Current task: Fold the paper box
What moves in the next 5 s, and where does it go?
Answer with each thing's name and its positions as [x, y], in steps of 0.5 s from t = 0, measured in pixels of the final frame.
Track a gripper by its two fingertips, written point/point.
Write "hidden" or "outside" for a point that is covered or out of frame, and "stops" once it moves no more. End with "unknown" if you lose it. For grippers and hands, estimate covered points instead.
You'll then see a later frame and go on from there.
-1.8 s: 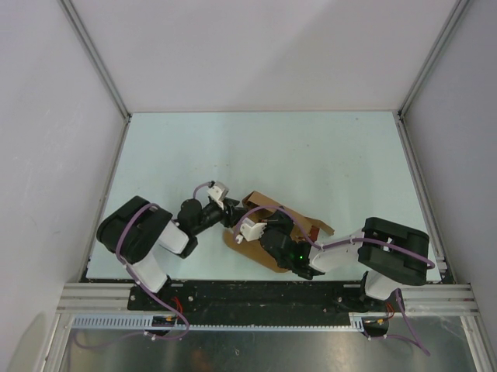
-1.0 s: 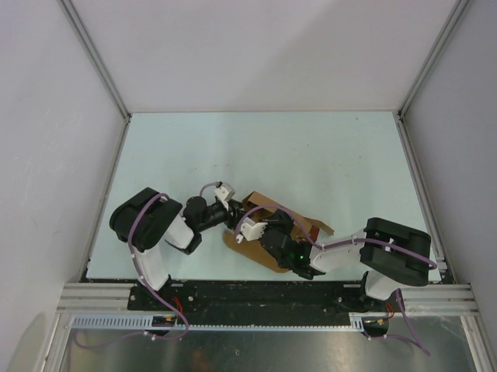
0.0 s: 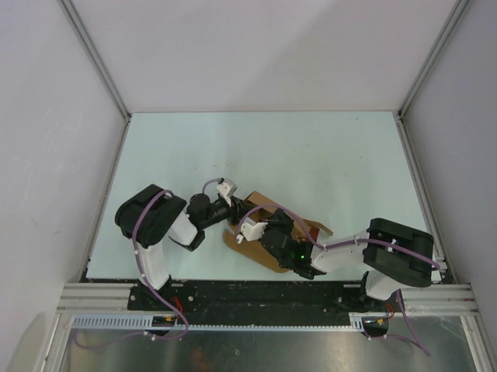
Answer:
robot's left gripper: [250, 203]/[255, 209] [248, 206]/[256, 212] [247, 208]/[253, 212] [245, 208]/[252, 213] [239, 212]/[246, 217] [237, 213]/[245, 218] [241, 206]/[250, 212] [242, 206]/[251, 213] [247, 204]/[256, 211] [251, 204]/[256, 207] [252, 203]/[254, 205]

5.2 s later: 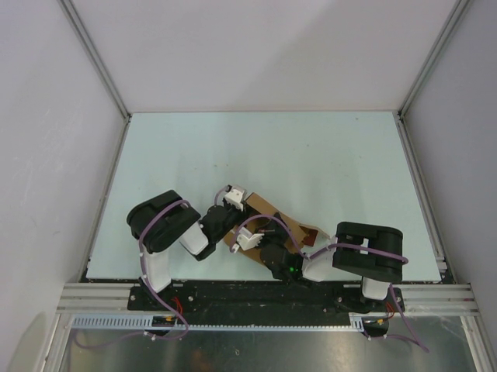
brown cardboard box: [271, 232] [271, 232] [271, 232] [271, 232] [270, 234] [269, 234] [262, 240] [259, 248] stops
robot's left gripper: [252, 203]/[254, 205] [250, 202]/[258, 206] [252, 202]/[255, 204] [252, 202]/[253, 203] [252, 203]/[253, 203] [252, 204]/[253, 204] [252, 208]/[252, 209] [252, 217]/[252, 217] [254, 218]/[255, 219] stops
robot's right gripper: [276, 214]/[276, 214] [275, 214]/[275, 214] [275, 214]/[275, 214] [274, 215]/[274, 215] [271, 220]/[274, 215] [262, 227]/[270, 214] [260, 219]/[271, 205] [269, 205]/[269, 205] [259, 209]/[259, 209] stops

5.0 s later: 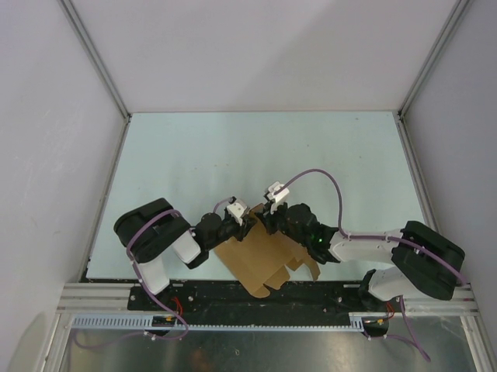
brown cardboard box: [262, 251] [261, 251] [260, 251] [261, 247] [262, 243] [251, 237] [242, 226] [238, 221] [235, 223] stops
robot's left gripper: [254, 216]/[257, 220] [253, 216]/[257, 219] [254, 210]/[259, 213] [258, 210]/[258, 210] [253, 209]/[253, 209] [232, 207]/[232, 207] [207, 199]/[208, 199] [202, 204]/[203, 204] [201, 209]/[201, 209] stops
robot's right gripper: [256, 211]/[256, 211] [256, 213]/[256, 213] [255, 213]/[255, 213] [256, 213]/[256, 213] [256, 207]/[262, 202] [285, 193]/[292, 191] [289, 198]/[294, 197] [278, 208]/[283, 207] [271, 207]/[277, 207] [267, 205]/[272, 205] [264, 204]/[269, 203]

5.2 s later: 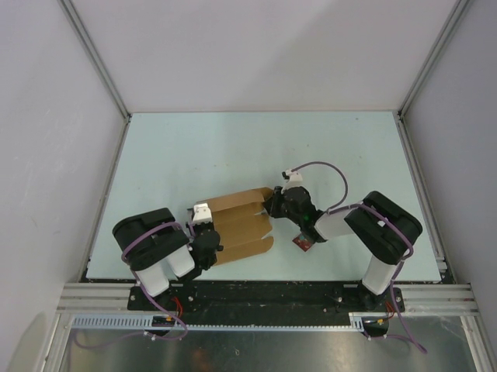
robot's right gripper: [264, 202]/[266, 202] [265, 202]/[265, 202] [266, 202]/[266, 202] [267, 202]/[267, 202] [263, 204]/[263, 204] [258, 206]/[258, 206] [252, 205]/[253, 205] [250, 207]/[250, 207] [250, 209]/[250, 209] [250, 210]/[250, 209] [264, 205]/[264, 205]

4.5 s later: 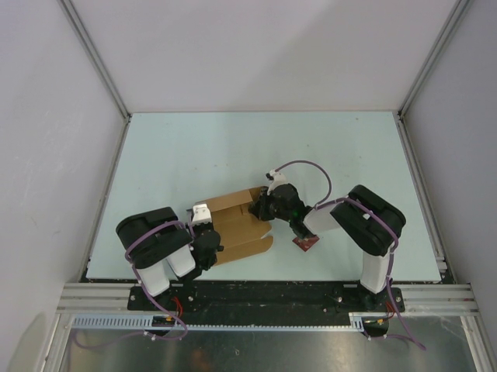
robot's right gripper: [250, 210]/[250, 209] [264, 205]/[264, 205] [267, 197]/[267, 197] [258, 199]/[258, 199] [252, 201]/[252, 201] [263, 191]/[270, 189] [275, 185]/[284, 181] [275, 191]/[280, 186] [273, 190]/[273, 190] [268, 194]/[268, 194] [264, 199]/[264, 199]

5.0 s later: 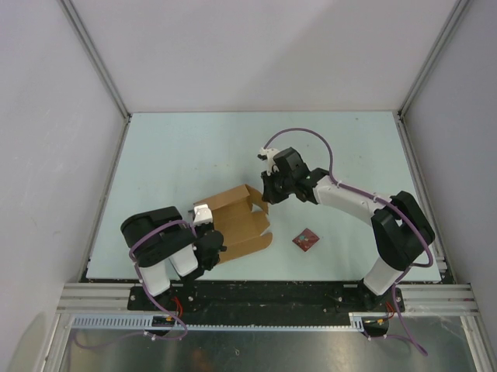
robot's right gripper: [264, 199]/[264, 199] [265, 198]/[265, 197] [268, 193]/[277, 189] [261, 206]/[272, 200] [262, 206]/[270, 201] [267, 205]/[268, 204] [266, 200]/[266, 199] [264, 205]/[264, 204] [254, 214]/[261, 210] [255, 206]/[264, 199] [270, 196]/[275, 193]

